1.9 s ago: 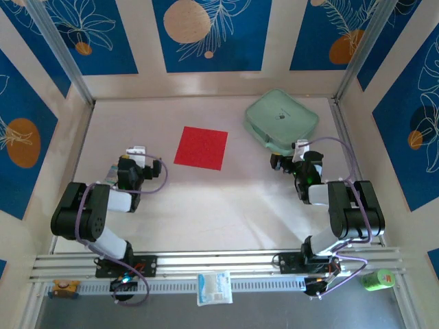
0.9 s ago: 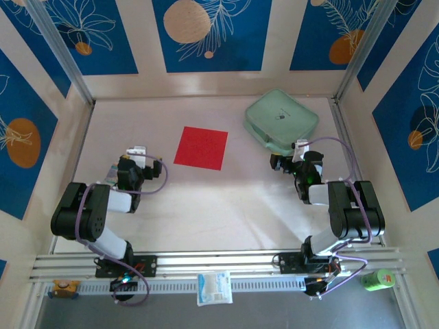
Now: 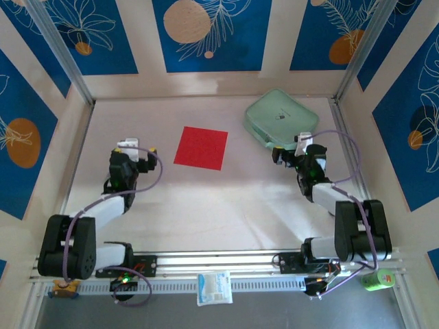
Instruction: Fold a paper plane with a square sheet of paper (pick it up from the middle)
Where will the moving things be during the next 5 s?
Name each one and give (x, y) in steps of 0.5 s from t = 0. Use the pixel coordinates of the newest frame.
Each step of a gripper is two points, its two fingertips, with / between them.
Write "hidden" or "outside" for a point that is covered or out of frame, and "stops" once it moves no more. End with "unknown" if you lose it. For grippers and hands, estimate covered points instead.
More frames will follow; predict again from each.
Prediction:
red square paper: (201, 148) (201, 148) (202, 149) (202, 151) (200, 172) (199, 178) (202, 181) (205, 185) (205, 188) stops
robot's left gripper: (125, 149)/(150, 150) (153, 139)/(172, 134) (191, 143)/(208, 138) (194, 154)/(212, 151) (191, 179)/(211, 177) (181, 164)/(203, 163) (191, 172)/(209, 170) (193, 183)/(213, 179) (195, 188)/(217, 186) (197, 174)/(219, 176) (202, 178)/(223, 182)
robot's right gripper: (278, 148)/(301, 147) (271, 142)/(289, 149) (251, 156)/(267, 165) (247, 163)/(263, 173) (243, 171)/(259, 181) (241, 172)/(258, 182) (241, 173)/(258, 182) (245, 173)/(263, 183) (254, 177)/(271, 188) (251, 178)/(268, 188) (249, 179)/(266, 190)

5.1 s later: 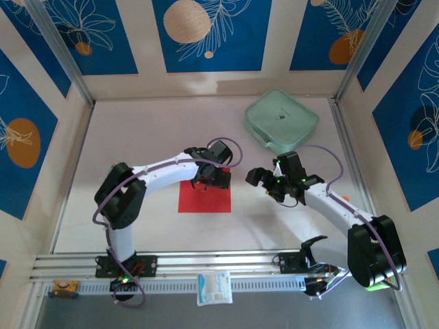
red square paper: (204, 189) (204, 189) (204, 189) (204, 189) (204, 189) (205, 189) (205, 190) (219, 181) (227, 179) (229, 183) (230, 187)
robot's left gripper: (202, 179)/(223, 183) (200, 184)/(222, 188) (194, 185)/(216, 188) (193, 187)/(216, 189) (193, 189)/(216, 190) (194, 189)/(216, 190) (196, 189)/(212, 190) (208, 181)/(218, 180) (228, 178)/(235, 175) (226, 184)/(231, 180) (225, 190)/(231, 185)
robot's right gripper: (249, 180)/(267, 191) (250, 182)/(268, 193) (249, 178)/(267, 189) (249, 181)/(267, 192) (249, 181)/(267, 192) (249, 181)/(267, 192) (250, 178)/(269, 189) (259, 174)/(277, 188) (260, 169)/(272, 183) (253, 173)/(263, 185) (250, 175)/(261, 187)

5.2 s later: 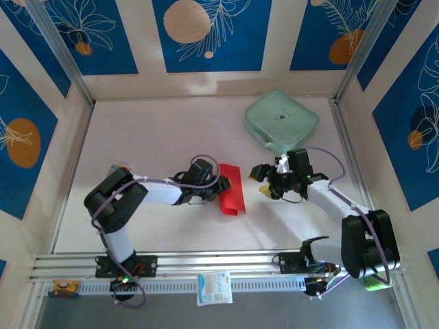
robot's left gripper: (223, 192)/(230, 187) (219, 190)/(231, 185) (213, 189)/(226, 187) (209, 189)/(221, 188) stops

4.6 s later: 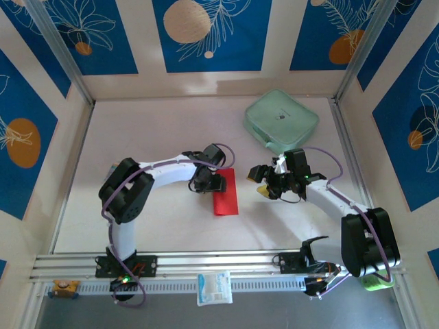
robot's left gripper: (208, 191)/(221, 191) (208, 191)/(222, 191) (208, 191)/(222, 191) (208, 191)/(222, 191) (208, 191)/(222, 191) (208, 191)/(222, 191) (208, 191)/(222, 192) (208, 191)/(222, 192) (209, 181)/(225, 180) (224, 176)/(224, 175) (224, 182)/(225, 182)
robot's right gripper: (248, 178)/(258, 189) (247, 178)/(258, 189) (247, 179)/(257, 189) (247, 182)/(252, 188) (239, 190)/(239, 190) (232, 189)/(232, 189) stops

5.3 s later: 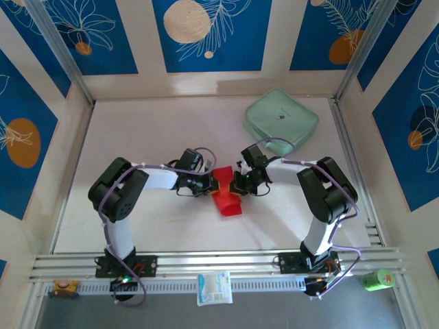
robot's left gripper: (218, 190)/(219, 190) (218, 184)/(219, 184) (217, 181)/(217, 181) (218, 177)/(218, 177) (213, 171)/(213, 171) (207, 165)/(207, 165) (219, 184)/(220, 184) (217, 195)/(217, 195) (217, 193)/(217, 193) (218, 200)/(218, 199) (216, 199)/(216, 199)

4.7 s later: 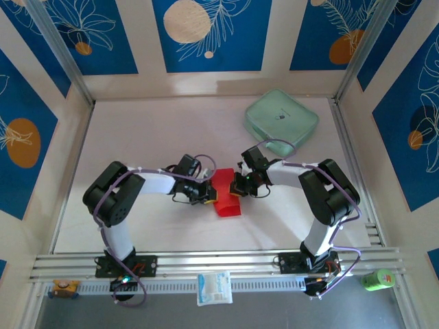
robot's left gripper: (217, 201)/(217, 201) (220, 195)/(220, 194) (217, 204)/(218, 204) (216, 202)/(217, 202) (222, 207)/(223, 206) (217, 209)/(217, 209) (216, 206)/(217, 205) (211, 210)/(212, 210) (216, 209)/(217, 209) (211, 213)/(212, 213) (219, 211)/(221, 211)

